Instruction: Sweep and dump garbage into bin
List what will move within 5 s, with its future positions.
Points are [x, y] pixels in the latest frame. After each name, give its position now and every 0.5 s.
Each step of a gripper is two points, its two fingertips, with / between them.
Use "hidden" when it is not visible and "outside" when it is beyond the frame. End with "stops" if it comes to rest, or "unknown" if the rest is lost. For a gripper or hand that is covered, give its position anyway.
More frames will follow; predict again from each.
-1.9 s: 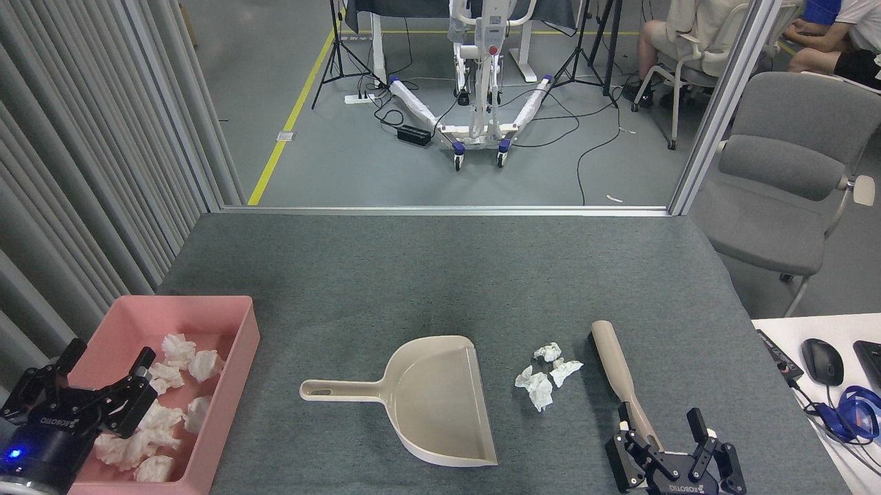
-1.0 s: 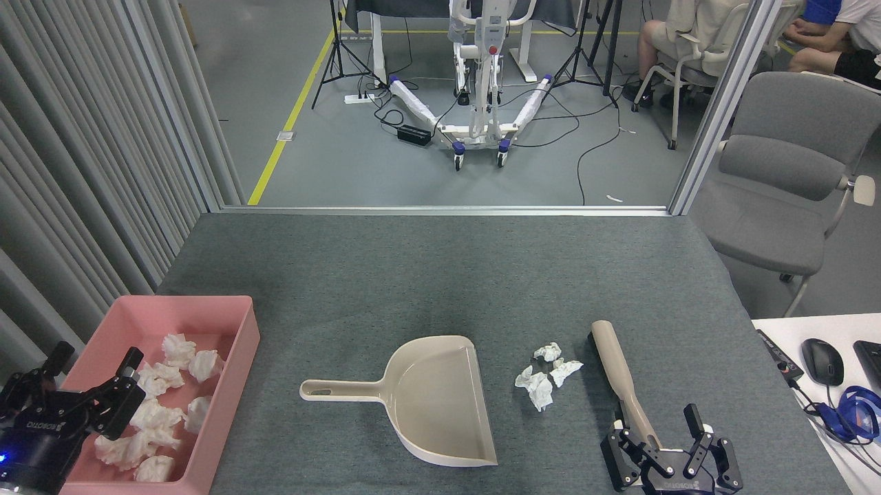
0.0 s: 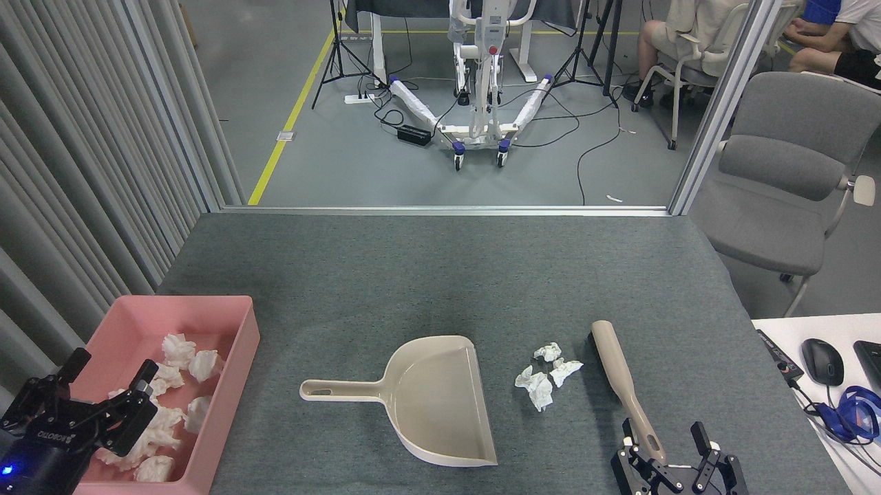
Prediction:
beige hand brush: [622, 384] [622, 384] [622, 384] [622, 384] [622, 384] [622, 384] [622, 384] [622, 383] [620, 385] [606, 392] [537, 402]
small crumpled white paper: [564, 370] [564, 370] [564, 370] [564, 370] [564, 370] [564, 370] [564, 370] [564, 370] [564, 370] [561, 371] [508, 389]
large crumpled white paper: [534, 388] [534, 388] [534, 388] [534, 388] [534, 388] [534, 388] [534, 388] [534, 388] [534, 388] [534, 388] [505, 402]
robot's left gripper: [83, 348]/[146, 357] [140, 364]/[185, 371] [224, 356]/[250, 356] [293, 388]/[307, 371] [322, 407]/[338, 387] [322, 403]/[337, 379] [316, 402]/[333, 378] [316, 391]/[332, 369] [317, 387]/[328, 369] [318, 386]/[326, 373] [323, 377]/[325, 373]
robot's right gripper: [694, 422]/[632, 419] [700, 424]/[637, 421] [685, 432]/[626, 429] [668, 434]/[611, 431] [668, 438]/[612, 433] [672, 434]/[617, 430] [671, 426]/[623, 422] [654, 419]/[632, 418] [647, 420]/[636, 419] [633, 430]/[629, 429] [556, 441]/[555, 442]

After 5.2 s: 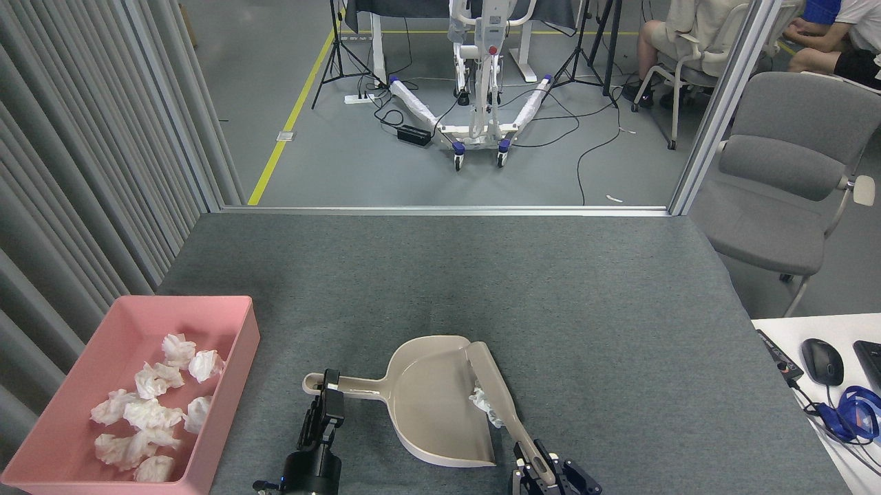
beige dustpan: [427, 399] [427, 399] [418, 389] [404, 375] [350, 355] [264, 335] [135, 327] [43, 351] [30, 336] [181, 315] [402, 363]
beige hand brush: [504, 406] [435, 415] [456, 391] [553, 364] [612, 371] [627, 376] [622, 383] [618, 389] stops
small crumpled white paper: hidden [398, 384] [396, 370] [387, 350] [335, 330] [252, 311] [126, 302] [55, 340] [119, 395] [109, 403] [109, 403]
small crumpled white paper: [480, 399] [401, 407] [396, 395] [383, 378] [330, 359] [244, 343] [117, 340] [43, 377] [112, 419] [107, 429] [107, 429]
large crumpled white paper: [489, 410] [416, 430] [411, 421] [396, 408] [341, 391] [254, 376] [124, 370] [47, 408] [105, 442] [103, 448] [103, 448]
robot's left gripper: [325, 376]/[327, 373] [328, 376]/[329, 375] [316, 371]/[316, 369] [305, 363]/[305, 362] [232, 347]/[232, 347] [130, 329]/[130, 329] outside outside outside [79, 288]/[79, 288] [291, 341]/[291, 341]
robot's right gripper: [525, 443]/[523, 443] [460, 454]/[459, 454] [476, 432]/[475, 433] [590, 402]/[589, 402] [643, 412]/[640, 412] [653, 415]/[648, 414] [653, 423]/[637, 421] [657, 427]/[630, 425] [676, 428]/[624, 424] [677, 416]/[625, 413] [690, 404]/[633, 403]

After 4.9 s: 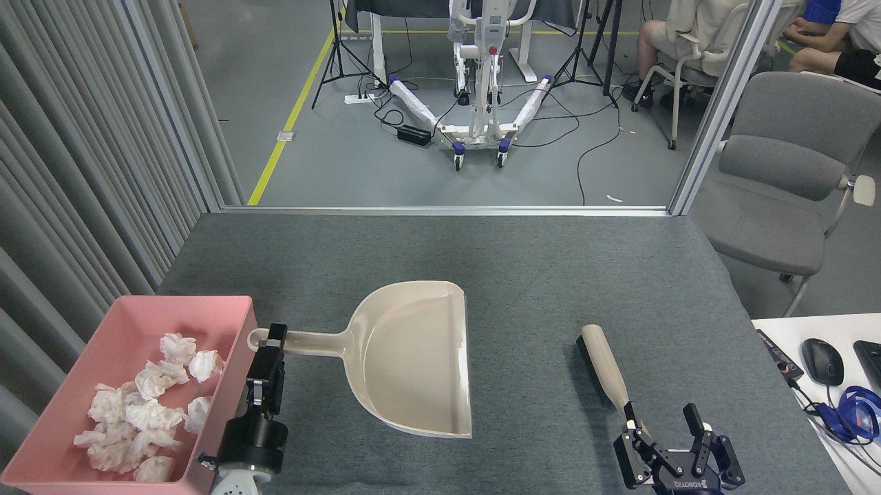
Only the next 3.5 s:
beige dustpan: [398, 356] [422, 392] [408, 392] stops
robot's left gripper: [274, 329]/[274, 329] [321, 361]/[321, 361] [302, 364]/[302, 364] [296, 386]/[304, 358] [286, 398]/[295, 370] [267, 407]/[300, 390] [229, 395]/[287, 410] [141, 365]/[205, 378]
robot's right gripper: [688, 404]/[632, 403] [700, 403]/[640, 404] [706, 403]/[643, 404] [715, 402]/[651, 402] [729, 403]/[665, 400] stops

